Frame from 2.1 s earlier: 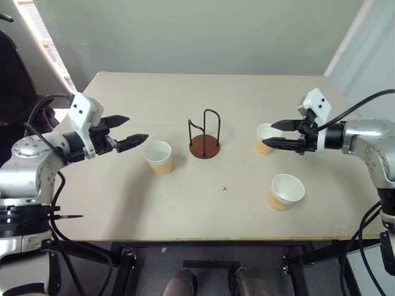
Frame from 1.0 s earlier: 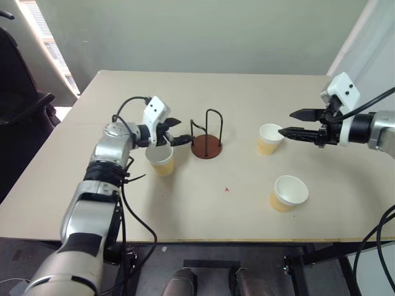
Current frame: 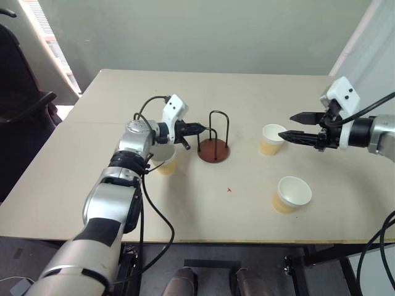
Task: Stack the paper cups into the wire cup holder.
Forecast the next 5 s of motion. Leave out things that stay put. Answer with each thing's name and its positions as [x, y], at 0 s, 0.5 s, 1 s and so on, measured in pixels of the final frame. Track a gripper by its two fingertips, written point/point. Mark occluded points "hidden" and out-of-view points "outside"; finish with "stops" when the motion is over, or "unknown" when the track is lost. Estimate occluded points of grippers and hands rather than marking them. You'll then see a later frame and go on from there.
wire cup holder with wooden base: [214, 141] [225, 160] [233, 177] [233, 182] stops
yellow and white paper cup: [271, 139] [271, 139] [271, 139] [271, 139] [271, 139] [271, 139] [271, 139] [262, 133] [247, 131] [241, 149] [233, 175]
left gripper: [204, 126]/[206, 129] [218, 141]/[219, 144] [226, 152]/[226, 161] [226, 153]/[223, 174] [214, 142]/[211, 168] [198, 133]/[195, 161] [191, 138]/[189, 166] [190, 141]/[188, 169] [192, 145]/[190, 173] stops
right gripper: [289, 118]/[278, 134] [300, 129]/[292, 148] [306, 136]/[300, 157] [301, 137]/[295, 157] [289, 129]/[284, 149] [274, 129]/[270, 147] [270, 136]/[267, 148] [263, 135]/[261, 142] [252, 135]/[250, 144] [246, 155]/[244, 162] [231, 139]/[236, 165]

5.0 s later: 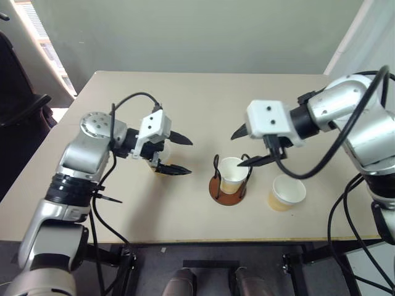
yellow and white paper cup: [160, 158] [160, 158] [160, 158] [164, 156] [195, 142] [226, 128] [235, 148] [240, 168] [241, 171] stops
left gripper: [193, 144]/[192, 172] [178, 146]/[176, 173] [167, 151]/[165, 176] [166, 162]/[166, 174] [196, 149]/[197, 160] [225, 137]/[229, 147] [235, 149]/[232, 161] [244, 158]/[234, 174] [241, 152]/[228, 174] [227, 143]/[216, 171] [213, 135]/[205, 168]
right gripper: [231, 139]/[236, 165] [241, 131]/[243, 158] [241, 128]/[244, 157] [244, 126]/[247, 154] [257, 118]/[259, 147] [270, 111]/[271, 139] [280, 110]/[278, 137] [286, 109]/[282, 136] [288, 128]/[284, 153] [288, 158]/[286, 182] [289, 189]/[288, 211]

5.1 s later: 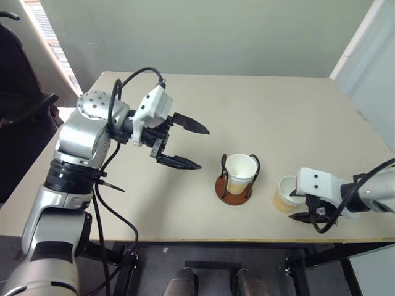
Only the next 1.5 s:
yellow and white paper cup: [289, 193] [289, 172] [270, 142] [249, 145]
left gripper: [210, 133]/[202, 167] [206, 136]/[199, 169] [207, 141]/[201, 175] [209, 149]/[203, 183]
right gripper: [289, 195]/[288, 216] [290, 176]/[284, 183] [275, 146]/[267, 155] [254, 150]/[249, 160]

